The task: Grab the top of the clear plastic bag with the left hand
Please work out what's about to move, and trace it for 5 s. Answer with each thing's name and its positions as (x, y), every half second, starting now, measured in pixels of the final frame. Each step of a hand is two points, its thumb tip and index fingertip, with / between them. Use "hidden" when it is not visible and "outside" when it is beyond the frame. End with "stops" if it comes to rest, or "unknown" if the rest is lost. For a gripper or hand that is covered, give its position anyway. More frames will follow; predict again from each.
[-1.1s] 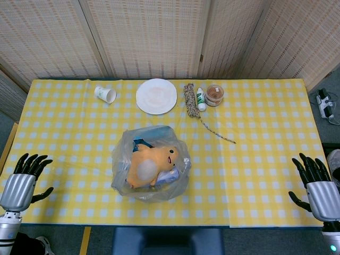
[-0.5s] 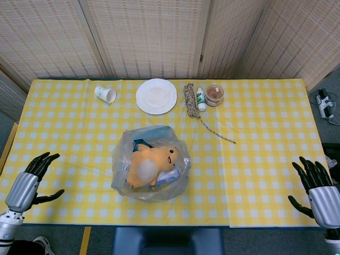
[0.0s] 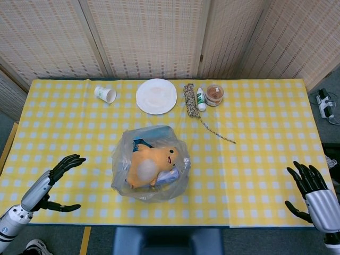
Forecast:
left hand: (80, 206)/(86, 159) (93, 202)/(100, 161) (106, 200)/(116, 161) (115, 201)/(124, 162) (116, 201)/(127, 162) (123, 202)/(138, 163) (129, 204)/(145, 168) (134, 207)/(151, 171) (140, 210)/(162, 172) (148, 209)/(173, 170) (153, 208)/(179, 167)

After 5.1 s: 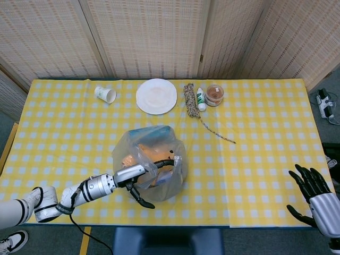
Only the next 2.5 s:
left hand: (155, 207)/(181, 166) (163, 207)/(192, 164) (170, 205)/(202, 163) (177, 196)/(191, 170) (186, 182)/(167, 181) (177, 168)/(156, 170)

